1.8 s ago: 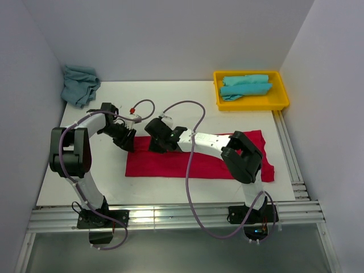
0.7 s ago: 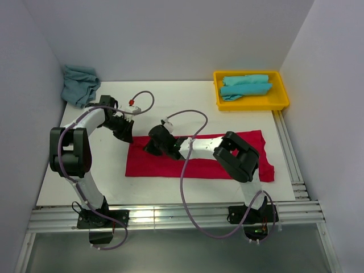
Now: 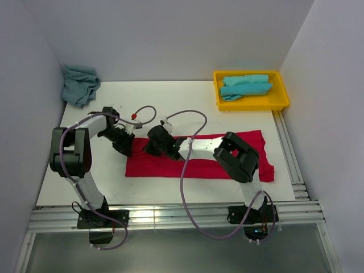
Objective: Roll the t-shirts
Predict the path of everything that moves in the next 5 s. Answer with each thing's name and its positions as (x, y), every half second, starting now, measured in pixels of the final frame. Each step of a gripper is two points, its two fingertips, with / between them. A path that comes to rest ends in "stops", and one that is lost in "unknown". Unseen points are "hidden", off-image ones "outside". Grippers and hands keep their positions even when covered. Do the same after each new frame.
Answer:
robot's left gripper: (131, 155)/(131, 156) (127, 139)/(131, 142) (129, 145)/(133, 146) (131, 144)/(133, 145) (133, 144)/(133, 144) (135, 144)/(135, 144) (129, 141)/(129, 141) (126, 141)/(126, 141) (132, 138)/(132, 138) (141, 135)/(141, 135) (149, 138)/(149, 138)
robot's right gripper: (143, 150)/(143, 150) (143, 151)/(143, 151) (130, 155)/(133, 155) (124, 169)/(130, 169) (126, 172)/(132, 172) (129, 173)/(129, 173) (125, 174)/(125, 174) (123, 170)/(123, 170) (130, 165)/(130, 165) (146, 170)/(146, 170) (151, 172)/(151, 172)

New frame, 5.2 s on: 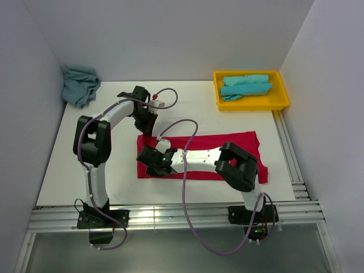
robot's left gripper: (150, 136)/(151, 136) (151, 123)/(155, 125) (136, 128)/(138, 128) (139, 136)/(143, 137) (140, 138)/(144, 139) (140, 138)/(145, 140) (140, 135)/(146, 138) (133, 129)/(142, 131) (140, 140)/(148, 139) (142, 140)/(147, 140) (145, 142)/(145, 142)
robot's right gripper: (151, 173)/(151, 173) (152, 174)/(152, 174) (152, 174)/(152, 174) (151, 169)/(155, 170) (149, 169)/(153, 170) (150, 179)/(150, 179) (153, 180)/(153, 180) (137, 166)/(144, 167) (136, 167)/(146, 167) (135, 171)/(145, 171) (144, 176)/(145, 175)

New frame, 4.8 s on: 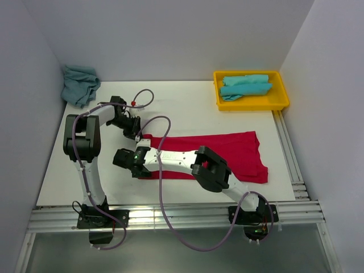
red t-shirt: (201, 157) (200, 156) (189, 155) (190, 155) stops
robot's left gripper: (144, 141)/(144, 141) (141, 140)/(141, 140) (131, 133)/(131, 133) (135, 134)/(135, 134) (135, 131)/(139, 132) (138, 125)/(144, 128) (128, 125)/(131, 126) (137, 135)/(139, 136) (140, 140)/(142, 141) stops
robot's right gripper: (141, 175)/(146, 175) (143, 175)/(143, 175) (130, 169)/(130, 169) (132, 171)/(132, 171) (133, 172)/(133, 172) (138, 173)/(138, 173) (139, 172)/(139, 172) (141, 172)/(141, 172) (143, 171)/(143, 171) (145, 171)/(145, 171) (145, 170)/(149, 172)

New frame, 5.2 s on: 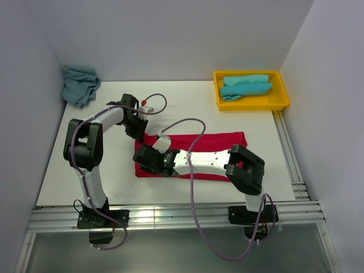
robot's left gripper: (141, 141)/(143, 142) (141, 141)/(143, 142) (141, 141)/(143, 142) (140, 141)/(143, 142) (139, 136)/(146, 138) (132, 128)/(138, 129) (142, 142)/(146, 142) (143, 140)/(143, 140) stops
robot's right gripper: (141, 165)/(146, 166) (131, 156)/(137, 157) (136, 162)/(143, 163) (133, 167)/(142, 168) (140, 169)/(140, 169) (141, 168)/(141, 168) (140, 169)/(140, 169) (141, 166)/(148, 168) (134, 151)/(143, 153) (137, 152)/(146, 153) (140, 155)/(143, 155)

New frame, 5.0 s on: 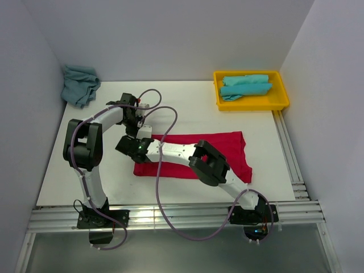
robot's left gripper: (143, 140)/(143, 140) (137, 126)/(142, 127) (140, 145)/(145, 145) (146, 144)/(148, 144) (148, 142)/(148, 142) (147, 142)/(147, 142) (147, 142)/(147, 142) (144, 141)/(148, 142) (137, 133)/(143, 133) (144, 148)/(149, 147) (151, 148)/(151, 148)
robot's right gripper: (140, 155)/(143, 155) (146, 156)/(146, 156) (144, 156)/(144, 156) (145, 157)/(145, 157) (145, 154)/(152, 157) (136, 151)/(145, 153) (142, 165)/(150, 165) (148, 169)/(149, 169) (149, 170)/(150, 170) (147, 170)/(147, 171) (145, 169)/(148, 172)

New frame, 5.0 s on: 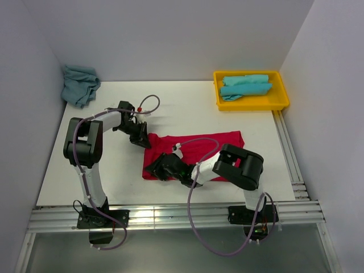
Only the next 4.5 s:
robot's left gripper: (151, 148)/(151, 148) (150, 148)/(150, 148) (148, 146)/(148, 146) (148, 146)/(148, 146) (148, 146)/(148, 146) (148, 146)/(149, 146) (144, 131)/(152, 132) (142, 145)/(148, 144) (150, 149)/(151, 148) (151, 148)/(152, 148)
robot's right gripper: (145, 169)/(148, 172) (147, 176)/(148, 176) (141, 176)/(149, 178) (138, 158)/(146, 159) (144, 162)/(152, 162) (147, 166)/(154, 166) (152, 170)/(153, 170) (150, 170)/(151, 171) (147, 171)/(148, 172) (144, 173)/(150, 176)

